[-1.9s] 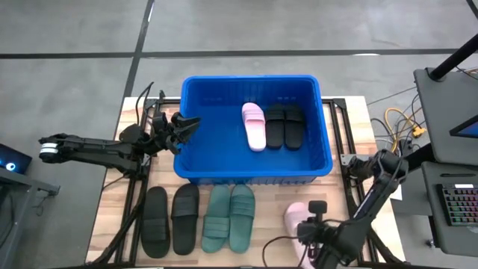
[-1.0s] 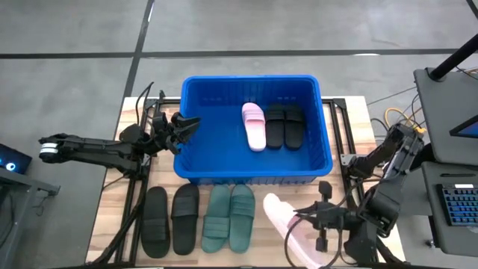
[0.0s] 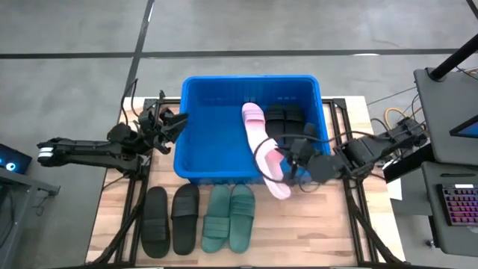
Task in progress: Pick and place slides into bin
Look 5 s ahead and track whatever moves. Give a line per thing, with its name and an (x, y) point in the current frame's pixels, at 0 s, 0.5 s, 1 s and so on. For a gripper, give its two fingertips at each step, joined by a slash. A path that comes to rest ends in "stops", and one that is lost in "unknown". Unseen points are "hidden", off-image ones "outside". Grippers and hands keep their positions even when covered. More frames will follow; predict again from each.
pink slide: (270, 165) (260, 144) (250, 123) (242, 111) (236, 115) (234, 120) (234, 122) (234, 125) stops
robot's left gripper: (187, 114)/(185, 120) (184, 113)/(183, 119) (187, 111)/(186, 117) (184, 110)/(184, 116) (181, 110)/(181, 116) (177, 109)/(177, 116) (172, 108)/(172, 115) stops
robot's right gripper: (274, 147)/(274, 147) (266, 119)/(266, 119) (257, 98)/(257, 98) (247, 95)/(247, 95) (236, 100)/(236, 100) (233, 111)/(233, 111) (231, 112)/(231, 112) (233, 114)/(233, 114) (235, 114)/(235, 114) (238, 114)/(238, 113) (234, 116)/(234, 112)

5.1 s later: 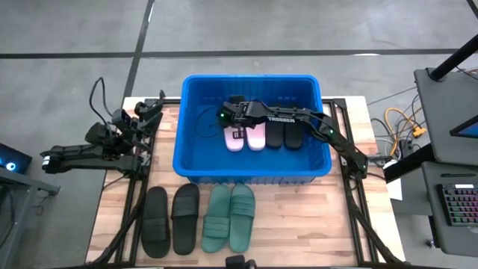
robot's left gripper: (170, 108)/(170, 115) (170, 109)/(170, 116) (169, 108)/(169, 115) (172, 108)/(173, 113) (176, 108)/(177, 114) (178, 106)/(176, 113) (190, 113)/(187, 119) (195, 122)/(191, 128) (180, 123)/(175, 130) (162, 125)/(156, 132) (160, 126)/(153, 133)
robot's right gripper: (234, 117)/(234, 112) (232, 114)/(233, 106) (213, 98)/(216, 90) (220, 92)/(220, 85) (245, 96)/(245, 89) (266, 120)/(265, 115) (282, 163)/(281, 159) (270, 183)/(269, 179) (243, 184)/(244, 179) (240, 214)/(240, 203) (238, 223)/(238, 212)

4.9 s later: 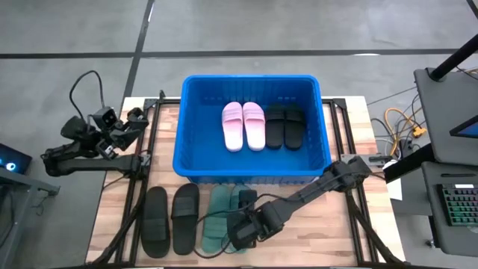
green slide: (241, 218) (241, 218) (241, 218) (241, 218) (242, 221) (239, 224) (232, 226) (225, 206) (215, 160) (207, 124) (209, 122)
robot's right gripper: (237, 222)/(238, 211) (237, 217)/(237, 207) (243, 214)/(242, 205) (241, 208)/(242, 200) (243, 207)/(243, 206) (240, 208)/(240, 208) (229, 208)/(229, 208) (225, 200)/(225, 200) (208, 147)/(209, 147) (216, 99)/(216, 99) (214, 100)/(214, 99)

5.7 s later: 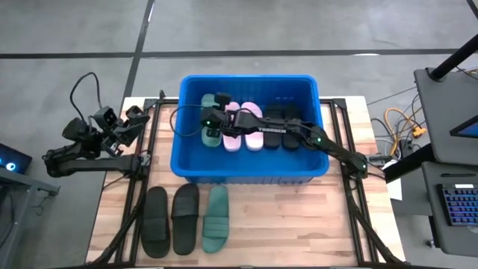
robot's left gripper: (159, 120)/(155, 126) (159, 117)/(155, 124) (159, 116)/(155, 122) (159, 115)/(155, 121) (160, 115)/(157, 121) (160, 115)/(157, 122) (160, 115)/(157, 122) (162, 117)/(159, 123) (165, 121)/(162, 128) (173, 116)/(172, 122) (188, 123)/(187, 130)
robot's right gripper: (212, 108)/(212, 108) (207, 113)/(207, 113) (206, 110)/(206, 110) (207, 114)/(207, 113) (205, 115)/(206, 110) (204, 122)/(205, 116) (199, 106)/(201, 101) (231, 95)/(231, 92) (283, 122)/(283, 119) (291, 133)/(291, 131) (302, 128)/(302, 127)

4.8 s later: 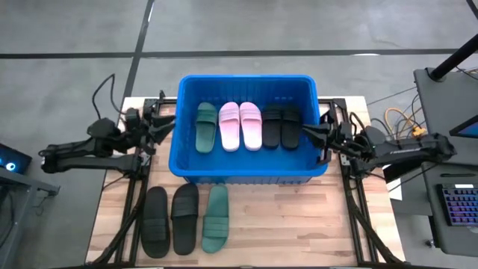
robot's left gripper: (184, 121)/(184, 127) (186, 134)/(179, 141) (201, 154)/(192, 162) (217, 186)/(210, 195) (208, 203)/(206, 214) (212, 208)/(213, 218) (216, 224)/(217, 234) (218, 215)/(218, 224) (214, 223)/(214, 233) (219, 235)/(220, 245) (213, 232)/(215, 242)
robot's right gripper: (301, 128)/(301, 127) (301, 127)/(301, 125) (302, 125)/(302, 124) (299, 128)/(299, 126) (293, 135)/(293, 134) (293, 135)/(293, 134) (293, 135)/(293, 134) (292, 137)/(293, 135) stops

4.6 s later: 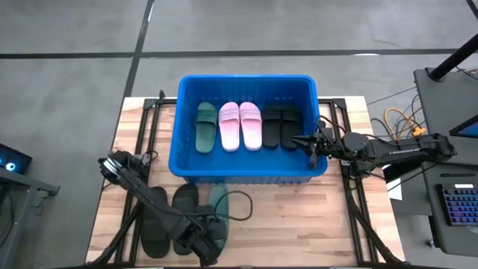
green slide: (216, 219) (216, 219) (216, 219) (216, 219) (216, 219) (216, 219) (216, 219) (217, 219) (224, 212) (236, 200) (234, 174)
robot's left gripper: (216, 234)/(217, 244) (214, 231)/(215, 240) (215, 220)/(216, 230) (222, 215)/(221, 225) (216, 215)/(215, 224) (215, 220)/(214, 228) (215, 221)/(214, 226) (213, 226)/(213, 226) (220, 218)/(220, 218) (227, 205)/(227, 205) (236, 170)/(236, 170)

